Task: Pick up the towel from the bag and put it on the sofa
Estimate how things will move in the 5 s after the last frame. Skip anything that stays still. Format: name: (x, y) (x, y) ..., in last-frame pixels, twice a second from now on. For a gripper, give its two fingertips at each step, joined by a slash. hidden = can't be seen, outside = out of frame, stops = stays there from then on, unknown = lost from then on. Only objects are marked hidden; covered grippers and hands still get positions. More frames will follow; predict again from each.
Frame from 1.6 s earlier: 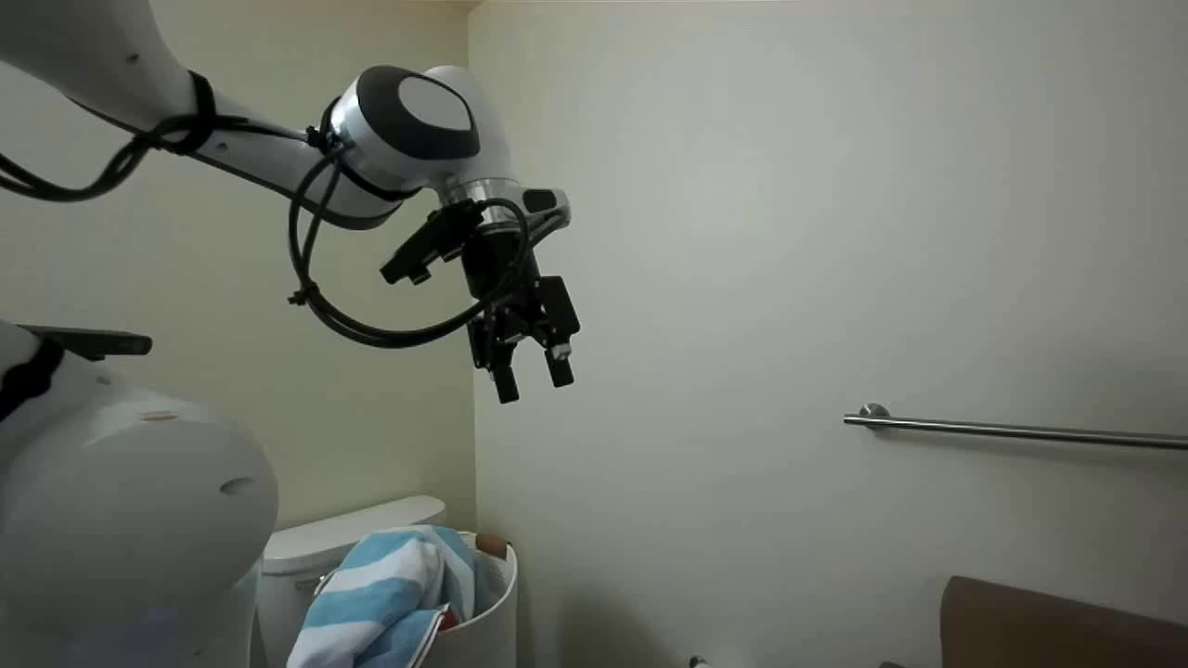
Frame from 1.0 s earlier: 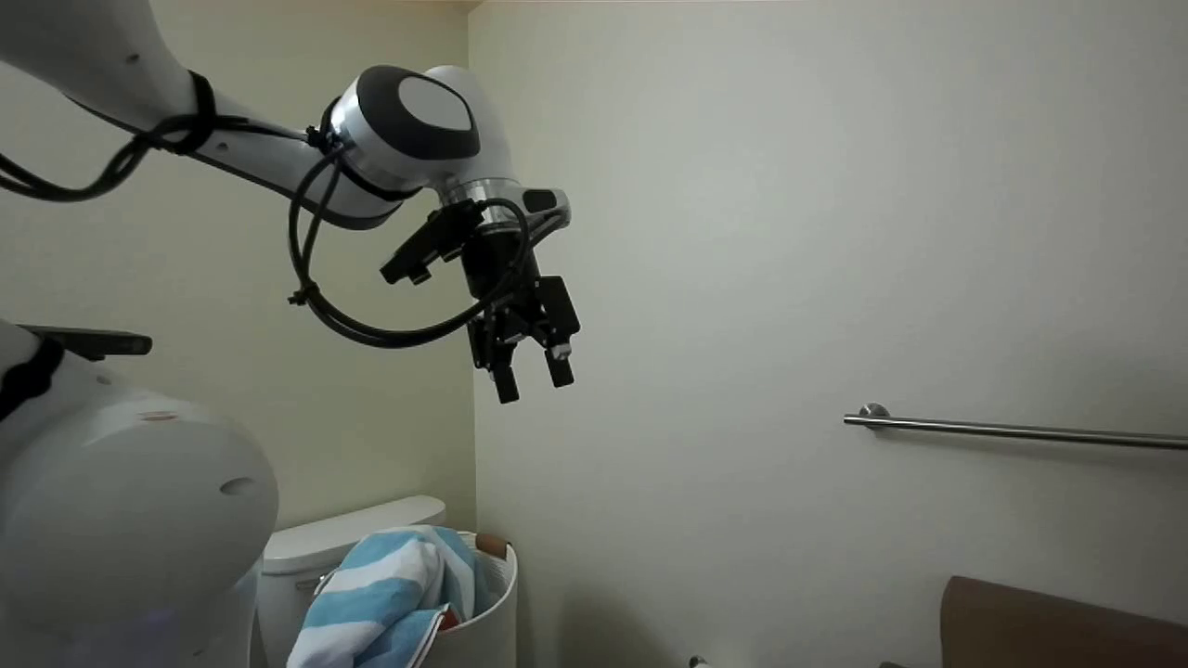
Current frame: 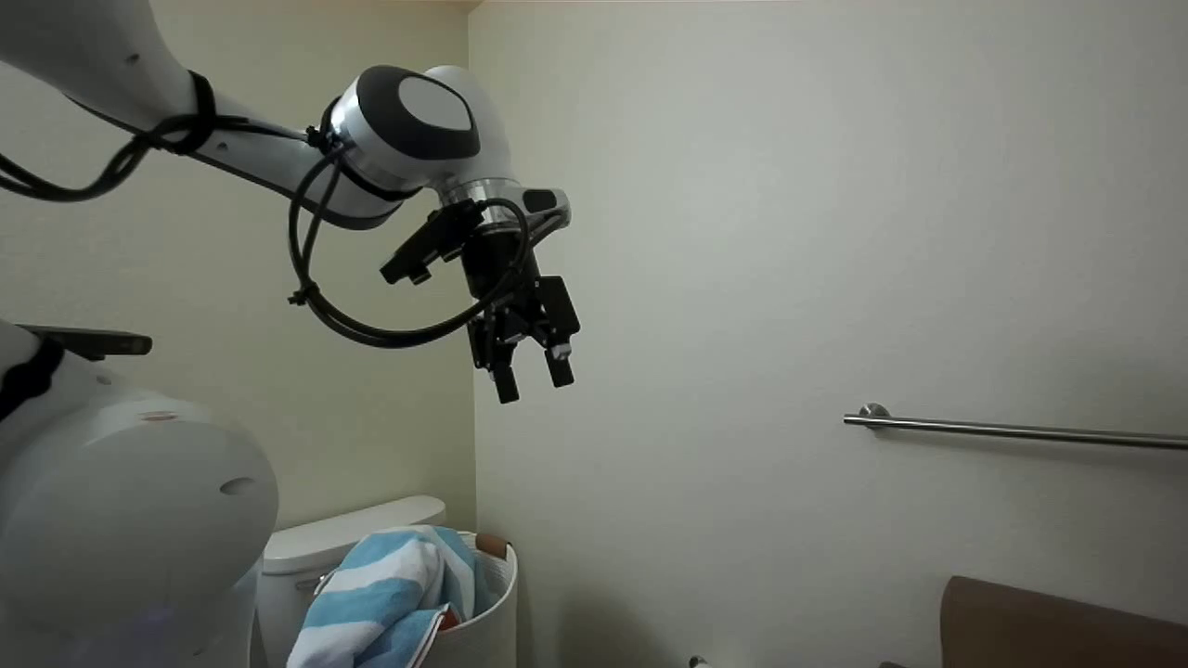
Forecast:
gripper: (563, 385)/(514, 402) (563, 385)/(514, 402) (563, 385)/(514, 402) (563, 385)/(514, 402) (509, 416)/(474, 425) (456, 421)/(420, 412) (455, 425)/(418, 414) (438, 438)/(399, 428) (389, 471)/(346, 466) (390, 478)/(347, 474) (394, 481)/(351, 477)

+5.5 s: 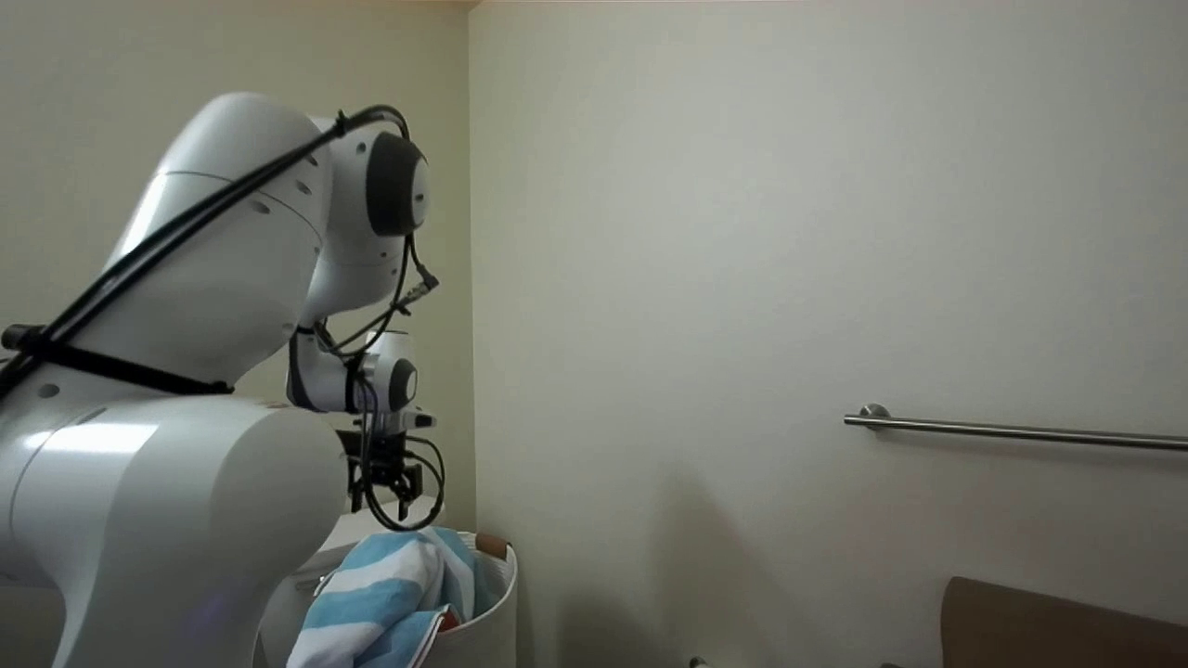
gripper: (401, 517)/(359, 510) (385, 542)/(342, 535) (403, 539)/(361, 534) (432, 543)/(392, 541) (420, 571)/(379, 565) (406, 594)/(367, 584) (400, 594)/(361, 581) (425, 567)/(384, 564) (386, 572)/(345, 562) (409, 565)/(368, 561) (384, 589)/(354, 585)

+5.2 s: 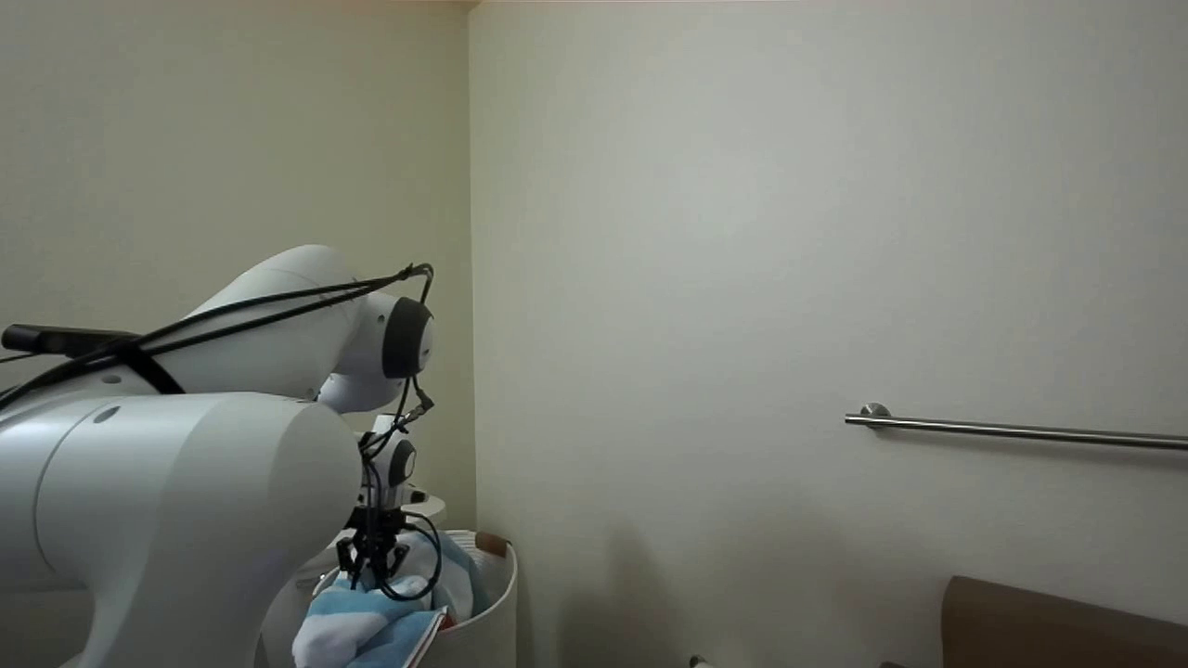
gripper: (376, 597)/(354, 594) (356, 595)/(351, 594) (358, 540)/(353, 537) (363, 437)/(359, 434) (355, 374)/(351, 371) (392, 460)/(372, 442) (453, 494)/(422, 467) (347, 544)/(312, 517) (352, 554)/(312, 535) (378, 511)/(337, 500) (373, 552)/(327, 550)

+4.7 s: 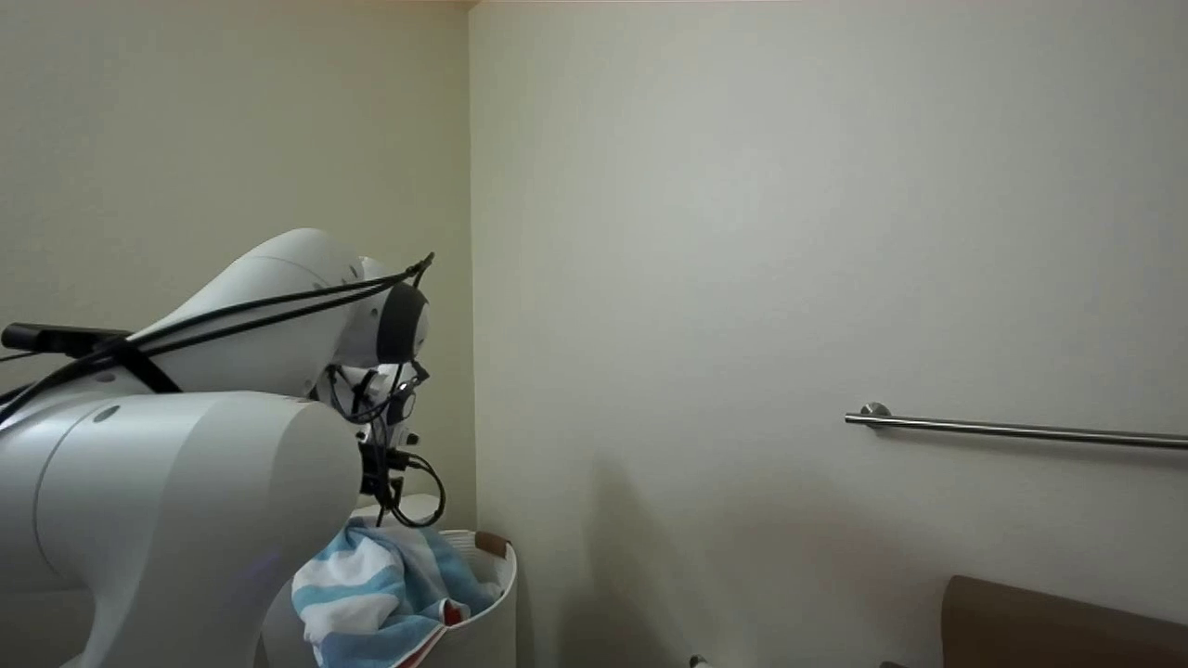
blue and white striped towel: (390, 594) (389, 596) (387, 597) (386, 597) (389, 591) (391, 563) (416, 540) (428, 531) (431, 535) (468, 519) (567, 475)
gripper: (376, 526)/(333, 519) (369, 565)/(322, 564) (355, 571)/(321, 568) (339, 581)/(327, 577) (341, 552)/(335, 549) (368, 480)/(363, 476) (407, 431)/(403, 426) (440, 416)/(436, 412) (437, 417)/(432, 413) (493, 417)/(488, 414) (574, 343)/(568, 341)

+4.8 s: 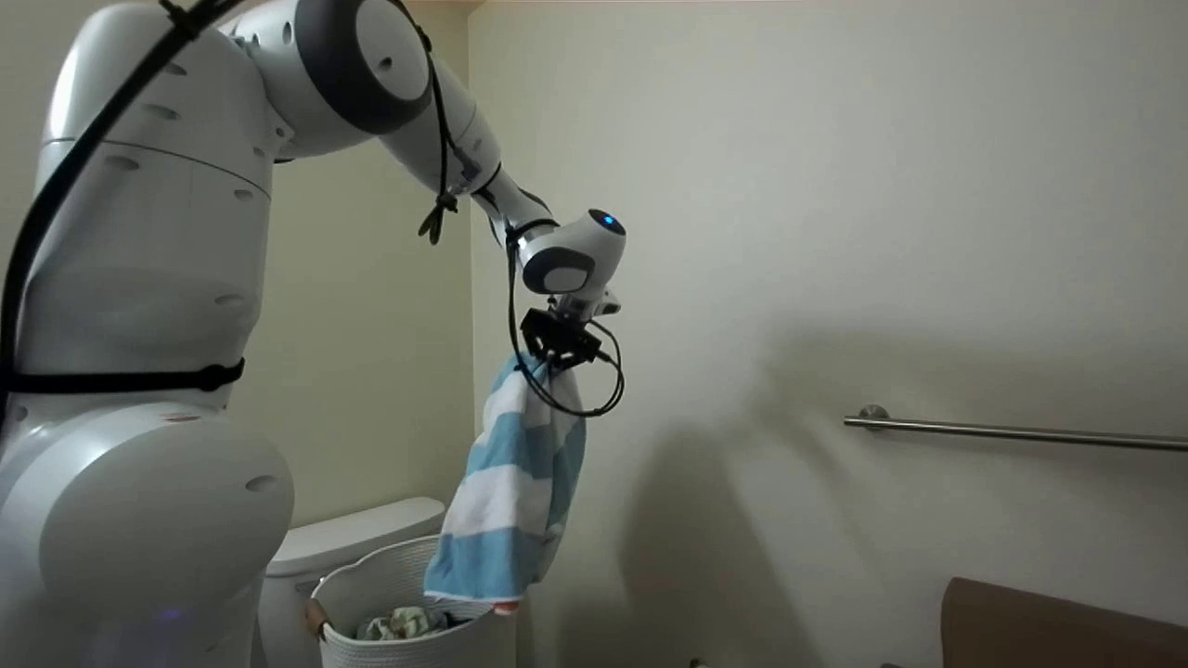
blue and white striped towel: (510, 492) (652, 451) (793, 410) (825, 388) (775, 428) (951, 506) (1111, 591) (1186, 666) hidden hidden hidden
gripper: (543, 376)/(537, 374) (623, 291)/(616, 290) (736, 201)/(728, 203) (761, 201)/(752, 203) (754, 255)/(745, 256) (921, 260)/(909, 262) (1171, 260)/(1151, 263) outside outside/(1158, 164) (1059, 96)/(959, 140) (842, 186)/(767, 203)

